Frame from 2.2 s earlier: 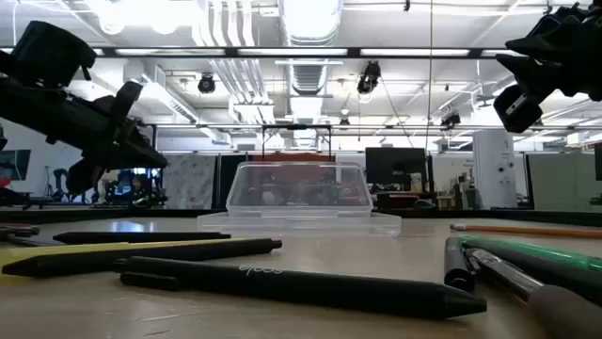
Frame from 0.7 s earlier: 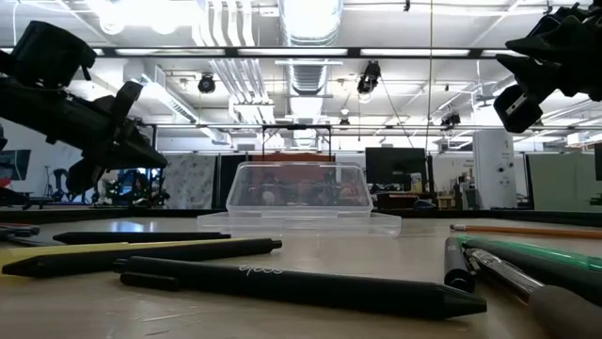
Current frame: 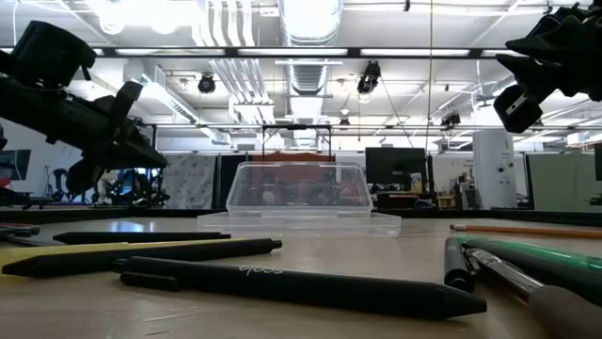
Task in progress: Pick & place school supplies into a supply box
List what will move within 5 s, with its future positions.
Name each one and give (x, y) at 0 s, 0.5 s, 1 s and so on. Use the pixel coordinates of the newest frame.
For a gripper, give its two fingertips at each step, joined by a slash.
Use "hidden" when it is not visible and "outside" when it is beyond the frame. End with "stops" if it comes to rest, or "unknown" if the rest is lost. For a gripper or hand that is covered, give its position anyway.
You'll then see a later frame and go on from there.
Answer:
robot's right gripper: (507, 47)/(501, 55) (507, 47)/(501, 55) (507, 47)/(501, 55) (507, 47)/(501, 55) (507, 47)/(501, 55) (509, 2)/(503, 11) (466, 47)/(464, 53) (459, 57)/(458, 63) stops

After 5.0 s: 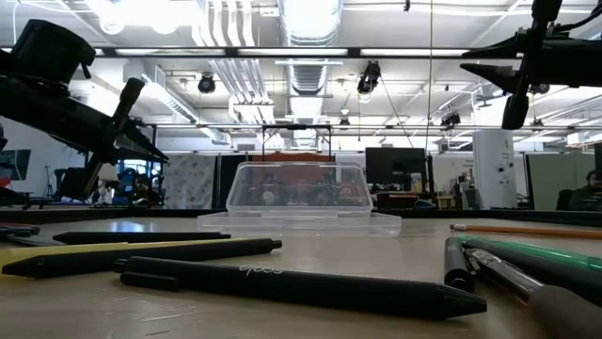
red and black scissors: (13, 234) (13, 234) (13, 234) (13, 234) (13, 234) (13, 234) (13, 234) (13, 234) (12, 234) (58, 234) (82, 234)
black pen: (142, 237) (142, 237) (142, 237) (142, 237) (142, 237) (142, 237) (142, 237) (142, 237) (142, 237) (155, 238) (175, 237)
robot's left gripper: (164, 166)/(164, 166) (164, 166)/(164, 166) (176, 142)/(176, 142) (190, 63)/(190, 63) (172, 84)/(172, 84) (88, 111)/(69, 109) (20, 164)/outside (7, 195)/outside outside (4, 229)/outside (36, 197)/(10, 196)
robot's right gripper: (459, 57)/(458, 63) (458, 61)/(457, 68) (458, 62)/(457, 68) (458, 64)/(457, 71) (457, 66)/(456, 73) (457, 67)/(456, 73) (456, 72)/(455, 78) (455, 75)/(455, 81) (455, 76)/(455, 83) stops

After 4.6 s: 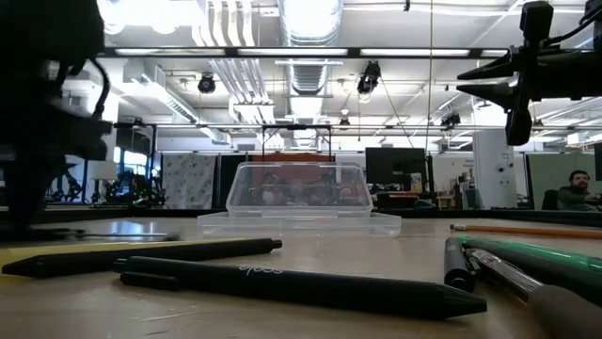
clear plastic supply box: (299, 200) (301, 200) (301, 200) (309, 200) (309, 200) (311, 200) (312, 200) (309, 197) (300, 189) (292, 183) (294, 183)
red and black scissors: (70, 234) (85, 234) (85, 234) (87, 234) (99, 151) (155, 157) (221, 185) (260, 207) (249, 212) (241, 216) (244, 217)
black pen: (158, 238) (180, 236) (180, 236) (197, 234) stops
robot's left gripper: (18, 227)/outside (32, 200)/(8, 199) outside outside (47, 162)/(45, 159) (210, 120)/(211, 119) (268, 183)/(270, 184) (245, 195)/(248, 196) (224, 209)/(230, 210) (238, 178)/(250, 173) (222, 160)/(232, 154)
robot's right gripper: (455, 80)/(455, 86) (454, 84)/(454, 90) (454, 88)/(454, 94) (454, 92)/(454, 98) (454, 92)/(454, 98) (454, 86)/(454, 92) stops

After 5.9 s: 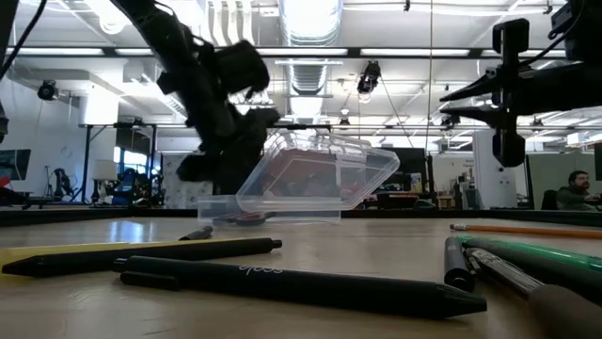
orange pencil: (532, 231) (532, 231) (532, 231) (532, 231) (534, 229) (542, 219) (481, 155) (379, 103) (289, 121) (270, 141) (268, 175)
robot's left gripper: (249, 198)/(260, 190) (250, 147)/(259, 139) (236, 114)/(244, 104) (230, 113)/(238, 103) (223, 125)/(231, 116) (235, 115)/(243, 104) (233, 117)/(241, 107) (220, 134)/(228, 125) (218, 131)/(226, 120) (200, 129)/(206, 120) (199, 124)/(205, 116)
robot's right gripper: (437, 105)/(437, 111) (423, 105)/(424, 112) (449, 179)/(455, 185) (463, 229)/(475, 228) (480, 247)/(487, 244) (485, 243)/(485, 243) (437, 127)/(437, 127) (351, 92)/(351, 92) (294, 129)/(294, 129) (295, 150)/(295, 150) (290, 147)/(295, 153)

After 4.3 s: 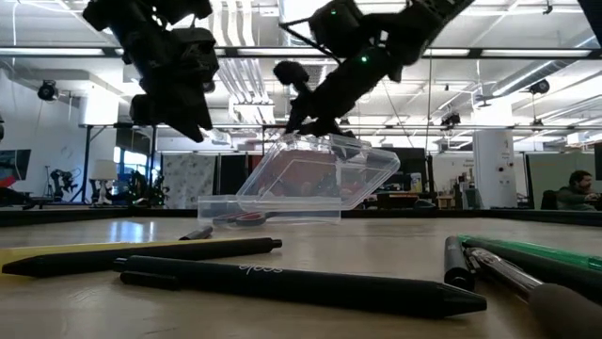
orange pencil: (268, 137) (274, 148) (261, 217) stops
purple pen: hidden hidden hidden hidden hidden hidden hidden hidden hidden (11, 244) (168, 150)
robot's left gripper: (201, 137)/(209, 128) (198, 124)/(204, 116) (199, 124)/(206, 115) (196, 128)/(203, 119) (87, 143)/(68, 128) outside outside outside outside outside (172, 150)/(172, 149)
robot's right gripper: (286, 142)/(286, 142) (292, 152)/(293, 153) (281, 131)/(291, 142) (321, 112)/(328, 121) (395, 103)/(399, 108) (393, 109)/(397, 114) (396, 124)/(400, 128) (409, 142)/(412, 144) (415, 153)/(418, 155) (428, 155)/(431, 156) (441, 174)/(451, 174)

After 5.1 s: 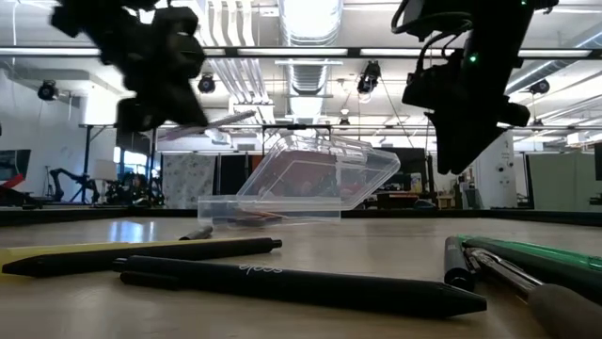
purple pen: (207, 126) (229, 157) (251, 188) (273, 218) stops
green pen: (540, 259) (540, 259) (540, 259) (540, 259) (541, 259) (526, 232) (417, 101) (302, 101) (269, 147) (260, 177) (252, 208)
black pen: (457, 264) (457, 264) (457, 264) (457, 264) (459, 263) (449, 262) (387, 260) stops
clear pen with gray grip: (538, 294) (538, 294) (538, 294) (538, 294) (538, 294) (530, 296) (489, 299) stops
black pen with white logo: (301, 287) (301, 287) (301, 287) (301, 287) (301, 287) (298, 287) (287, 285) stops
robot's left gripper: (204, 130)/(205, 129) (260, 168)/(261, 167) (263, 181)/(266, 181) (261, 159)/(270, 154) (221, 85)/(224, 70) (161, 80)/(161, 55) (144, 88)/(142, 67) (132, 115)/(128, 98) (126, 117)/(124, 101) (121, 74)/(102, 50) (93, 18)/outside
robot's right gripper: (443, 175)/(453, 175) (468, 170)/(477, 172) (517, 168)/(529, 175) (473, 145)/(505, 171) (460, 229)/(513, 231) (488, 288)/(504, 287) (373, 86)/(374, 86) (288, 96)/(288, 97) (266, 163)/(274, 170) (309, 64)/(325, 78) (495, 15)/(501, 36)

